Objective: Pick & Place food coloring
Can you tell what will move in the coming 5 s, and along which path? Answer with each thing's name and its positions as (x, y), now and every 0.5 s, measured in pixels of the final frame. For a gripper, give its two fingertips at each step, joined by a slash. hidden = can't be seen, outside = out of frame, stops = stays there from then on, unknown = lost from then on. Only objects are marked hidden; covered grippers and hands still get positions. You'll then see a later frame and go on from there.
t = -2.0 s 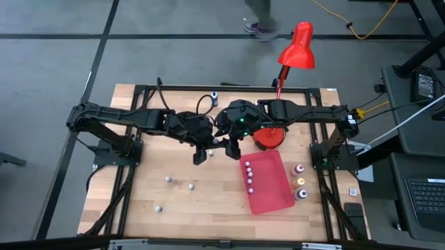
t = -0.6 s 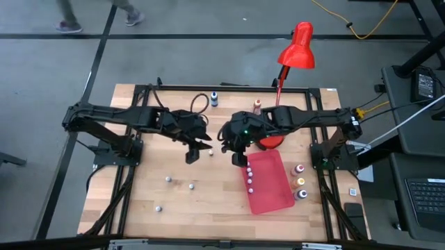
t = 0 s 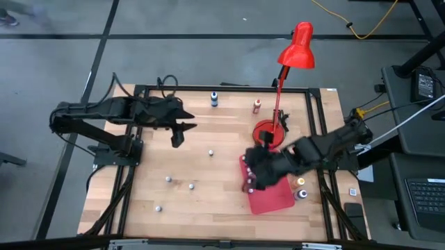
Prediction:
small white-capped food coloring bottle: hidden hidden (264, 194) (260, 195) (255, 195) (251, 196) hidden hidden (251, 197) stops
robot's left gripper: (195, 117)/(197, 125) (191, 114)/(194, 121) (191, 114)/(194, 121) (191, 112)/(193, 118) (191, 112)/(193, 119) (191, 112)/(193, 119) (191, 115)/(193, 124) (197, 130)/(199, 144) (197, 139)/(199, 152) (199, 144)/(200, 157) (204, 150)/(204, 162)
robot's right gripper: (244, 160)/(245, 157) (264, 174)/(265, 172) (263, 195)/(263, 193) (256, 199)/(256, 196) (250, 197)/(250, 195) (251, 200)/(250, 193) (248, 197)/(247, 190) (240, 177)/(242, 170) (239, 158)/(242, 150) (238, 155)/(240, 147) (238, 154)/(240, 146)

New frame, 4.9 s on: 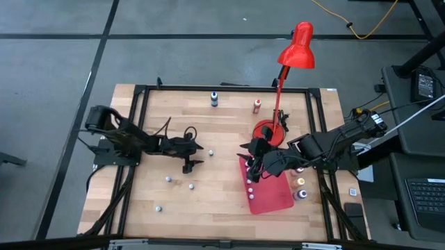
small white-capped food coloring bottle: (211, 153) (211, 153) (211, 153) (211, 153) (211, 153) (211, 153) (212, 153) (210, 147) (210, 142) (213, 140) (216, 138)
robot's left gripper: (204, 149)/(204, 162) (209, 150)/(209, 161) (212, 145)/(212, 157) (213, 149)/(211, 161) (212, 150)/(212, 160) (213, 153)/(213, 159) (214, 156)/(214, 158) (213, 149)/(213, 152) (211, 138)/(211, 140) (215, 138)/(215, 140) (218, 139)/(218, 141)
robot's right gripper: (238, 154)/(241, 146) (238, 154)/(241, 146) (239, 154)/(242, 147) (241, 154)/(243, 146) (241, 154)/(244, 146) (242, 154)/(244, 146) (239, 154)/(242, 147) (234, 140)/(236, 130) (223, 133)/(227, 121) (214, 139)/(217, 127) (213, 144)/(215, 133)

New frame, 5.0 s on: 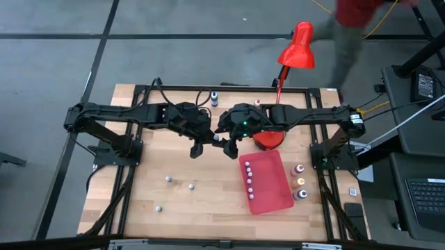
small white-capped food coloring bottle: (216, 138) (216, 138) (221, 141) (233, 148) hidden (257, 199) (256, 201) (253, 202) stops
robot's left gripper: (218, 139)/(218, 141) (218, 139)/(218, 142) (217, 139)/(217, 143) (211, 129)/(212, 141) (215, 126)/(214, 137) (218, 126)/(217, 137) (219, 124)/(219, 135) (219, 122)/(220, 133) (219, 122)/(219, 133) (219, 123)/(219, 135) (203, 122)/(203, 134)
robot's right gripper: (213, 144)/(215, 133) (214, 143)/(215, 137) (215, 141)/(216, 139) (232, 149)/(233, 147) (248, 167)/(249, 164) (258, 198)/(258, 195) (256, 202)/(256, 200) (253, 205)/(252, 202) (251, 202)/(251, 199) (252, 206)/(251, 199) (253, 200)/(253, 194)

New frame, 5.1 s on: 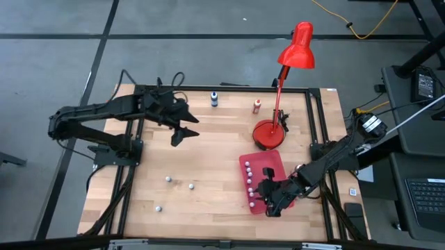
robot's left gripper: (199, 122)/(199, 134) (177, 130)/(182, 139) (170, 150)/(170, 162) (178, 158)/(177, 170) (178, 162)/(176, 174) (173, 168)/(173, 179) (169, 172)/(172, 182) (169, 179)/(172, 188) (171, 178)/(176, 187) (169, 178)/(173, 186) (170, 178)/(173, 185)
robot's right gripper: (254, 199)/(254, 192) (254, 190)/(254, 183) (255, 196)/(253, 188) (253, 194)/(252, 183) (252, 192)/(251, 182) (253, 191)/(253, 181) stops

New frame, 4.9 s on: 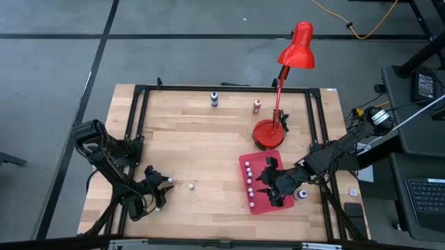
small white-capped food coloring bottle: (170, 181) (170, 181) (170, 179) (184, 170) (201, 152) (217, 150) (221, 152) (221, 153) (221, 154) (220, 154) (224, 153)
robot's left gripper: (169, 178)/(173, 185) (171, 178)/(173, 183) (172, 180)/(173, 182) (185, 173)/(185, 175) (203, 151)/(204, 153) (219, 149)/(219, 152) (223, 153)/(223, 156) stops
robot's right gripper: (257, 191)/(256, 181) (257, 191)/(256, 181) (250, 192)/(249, 182) (238, 177)/(237, 166) (235, 151)/(237, 137) (221, 154)/(223, 140) (219, 161)/(220, 148) (219, 160)/(220, 150) (221, 159)/(221, 151) stops

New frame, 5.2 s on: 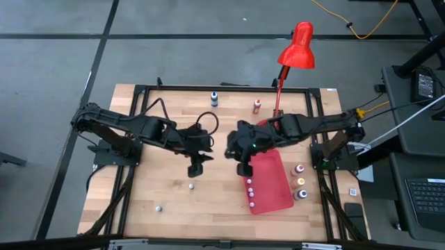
small white-capped food coloring bottle: (227, 153) hidden hidden (260, 188) (262, 196) (260, 197) (258, 198) stops
robot's left gripper: (213, 151)/(213, 157) (203, 128)/(207, 141) (203, 125)/(207, 138) (203, 125)/(207, 138) (203, 125)/(208, 137) (203, 125)/(208, 137) (203, 125)/(208, 137) (203, 128)/(208, 140) (191, 132)/(196, 144) (178, 159)/(182, 170) (181, 172)/(181, 183)
robot's right gripper: (227, 157)/(227, 153) (243, 172)/(243, 168) (253, 186)/(253, 183) (259, 190)/(260, 188) (261, 198)/(261, 195) (257, 198)/(257, 195) (255, 201)/(256, 197) (257, 204)/(257, 196) (254, 194)/(255, 186) (251, 184)/(251, 176) (252, 184)/(251, 176)

